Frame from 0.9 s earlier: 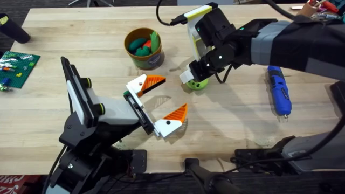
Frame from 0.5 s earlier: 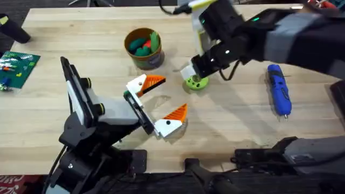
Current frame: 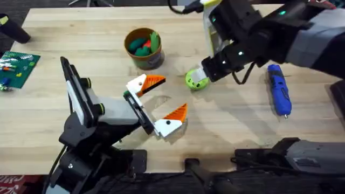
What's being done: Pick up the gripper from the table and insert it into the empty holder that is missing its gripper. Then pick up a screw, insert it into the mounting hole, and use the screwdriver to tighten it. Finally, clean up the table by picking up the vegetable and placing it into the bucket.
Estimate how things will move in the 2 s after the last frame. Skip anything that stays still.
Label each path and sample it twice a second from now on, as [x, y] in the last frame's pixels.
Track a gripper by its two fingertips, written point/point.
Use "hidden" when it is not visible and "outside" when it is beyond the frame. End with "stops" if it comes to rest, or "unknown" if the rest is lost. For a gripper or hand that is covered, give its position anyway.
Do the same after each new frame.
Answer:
right gripper: [199, 80]/[213, 72] [195, 86]/[207, 75] [193, 88]/[202, 78] [194, 85]/[199, 79] [195, 84]/[198, 80]

